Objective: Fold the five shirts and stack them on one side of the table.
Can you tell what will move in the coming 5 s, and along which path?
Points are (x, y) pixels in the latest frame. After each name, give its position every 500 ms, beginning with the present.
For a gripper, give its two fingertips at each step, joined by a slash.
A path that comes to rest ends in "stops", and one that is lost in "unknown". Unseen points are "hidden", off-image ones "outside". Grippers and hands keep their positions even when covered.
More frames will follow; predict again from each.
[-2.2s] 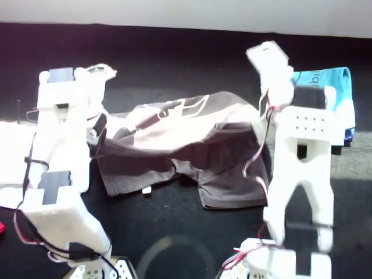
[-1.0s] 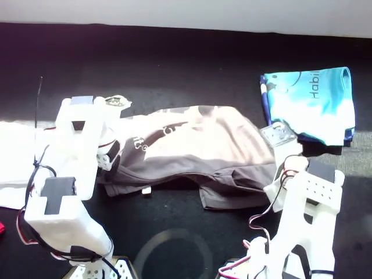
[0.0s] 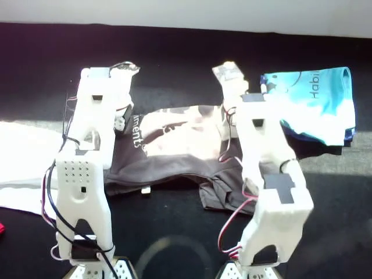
gray printed T-shirt: (188, 153) (187, 142) (186, 137) (186, 137) (186, 137) (186, 137) (186, 137) (185, 135) (183, 131) (179, 127) (177, 127)
left gripper: (110, 141)/(120, 142) (107, 126)/(114, 126) (102, 127)/(110, 128) (101, 141)/(108, 142) (99, 153)/(105, 154) (95, 156)/(101, 157) (95, 156)/(101, 157) (95, 156)/(101, 157) (95, 156)/(101, 157) (95, 156)/(101, 157) (91, 150)/(101, 150)
right gripper: (224, 139)/(235, 138) (232, 122)/(241, 121) (236, 130)/(245, 129) (232, 156)/(242, 155) (224, 180)/(236, 178) (208, 193)/(220, 188) (216, 195)/(222, 192) (221, 180)/(226, 178) (223, 154)/(228, 152) (224, 109)/(229, 108) (235, 97)/(242, 96)

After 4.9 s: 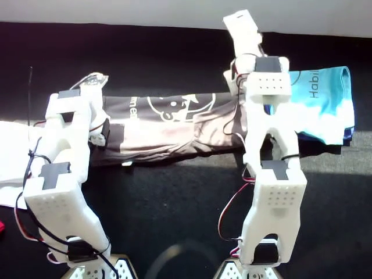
gray printed T-shirt: (177, 127) (177, 127) (177, 127) (177, 127) (182, 122) (221, 120) stops
left gripper: (94, 155)/(101, 156) (77, 133)/(101, 128) (79, 134)/(103, 128) (99, 131)/(104, 131) (118, 102)/(122, 102) (223, 106)/(227, 108) (203, 104)/(212, 106) (183, 101)/(198, 104) (149, 101)/(163, 102) (95, 109)/(103, 109) (87, 116)/(95, 115)
right gripper: (234, 96)/(239, 95) (236, 101)/(252, 98) (237, 103)/(253, 99) (253, 100)/(270, 100) (266, 150)/(279, 152) (273, 212)/(285, 216) (272, 199)/(286, 201) (272, 185)/(287, 187) (251, 152)/(269, 151) (199, 116)/(220, 111) (214, 119)/(231, 116)

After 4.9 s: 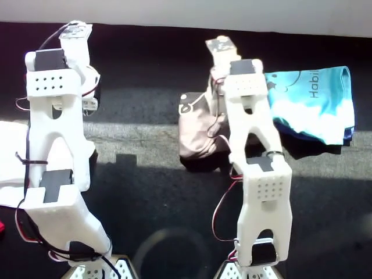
gray printed T-shirt: (221, 122) (222, 123) (223, 124) (223, 125) (224, 125) (224, 125) (224, 125) (224, 124) (261, 96) (292, 90) (307, 94)
left gripper: (87, 116)/(95, 115) (87, 115)/(95, 114) (88, 114)/(96, 114) (88, 113)/(96, 113) (88, 113)/(96, 112) (88, 113)/(96, 112) (88, 113)/(96, 112) (76, 116)/(84, 115) (60, 119)/(68, 117) (52, 121)/(59, 118) (47, 117)/(54, 115)
right gripper: (213, 120)/(230, 117) (217, 115)/(234, 112) (221, 111)/(237, 107) (224, 116)/(236, 113) (230, 108)/(242, 105) (231, 106)/(244, 104) (227, 116)/(239, 114) (227, 119)/(233, 117) (260, 82)/(265, 82) (298, 74)/(303, 74) (319, 81)/(324, 82)

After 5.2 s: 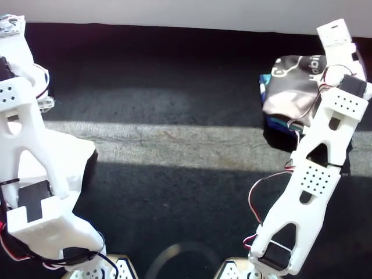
white T-shirt: (38, 170) (38, 170) (38, 170) (38, 170) (38, 170) (38, 170) (38, 170) (38, 170) (42, 164) (79, 118) (150, 127)
left gripper: (44, 114)/(51, 112) (41, 115)/(48, 113) (23, 126)/(32, 120) (0, 145)/(9, 132) outside outside (2, 155)/(15, 145) outside outside (118, 90)/(123, 90) (156, 130)/(165, 130)
right gripper: (321, 83)/(327, 85) (316, 88)/(330, 92) (287, 99)/(298, 100) (280, 113)/(290, 113) (263, 128)/(272, 125) (247, 143)/(255, 138) (245, 166)/(253, 161) (245, 166)/(253, 161) (245, 166)/(253, 161) (247, 165)/(255, 160) (256, 161)/(267, 155)

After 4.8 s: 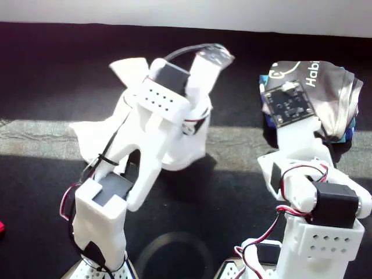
white T-shirt: (146, 124) (153, 130) (153, 130) (153, 130) (153, 129) (149, 125) (145, 122) (142, 122) (141, 122) (141, 122) (143, 119)
left gripper: (189, 137)/(194, 138) (119, 123)/(133, 121) (73, 140)/(89, 132) (81, 135)/(91, 131) (86, 130)/(91, 128) (76, 122)/(81, 121) (65, 115)/(70, 113) (62, 113)/(67, 112) stops
right gripper: (262, 159)/(271, 154) (249, 163)/(262, 156) (214, 176)/(232, 165) (214, 179)/(228, 168) (212, 178)/(222, 168) (202, 161)/(209, 156) (196, 144)/(201, 141) (183, 157)/(199, 149) (174, 158)/(189, 151) (179, 157)/(187, 154) (198, 136)/(203, 134)

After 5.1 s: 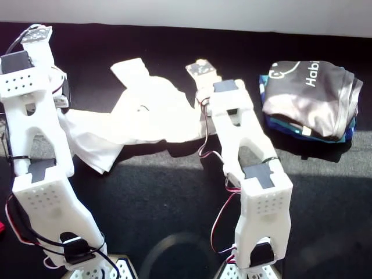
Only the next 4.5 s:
white T-shirt: (143, 118) (142, 119) (149, 111) (168, 100) (181, 150) (197, 169) (193, 137) (180, 112) (175, 121) (177, 134)
left gripper: (62, 113)/(67, 112) (62, 113)/(66, 112) (64, 103)/(69, 102) (60, 68)/(67, 68) (12, 83)/(29, 82) (20, 110)/(38, 111) (39, 81)/(53, 82) (65, 45)/(73, 46) (86, 58)/(92, 58) (89, 91)/(100, 90)
right gripper: (202, 130)/(207, 128) (200, 131)/(206, 129) (228, 85)/(234, 83) (292, 48)/(300, 46) (358, 85)/(360, 84) (371, 128)/(371, 128) (323, 48)/(331, 47) (275, 6)/(284, 4) (245, 42)/(251, 40) (235, 89)/(247, 87)

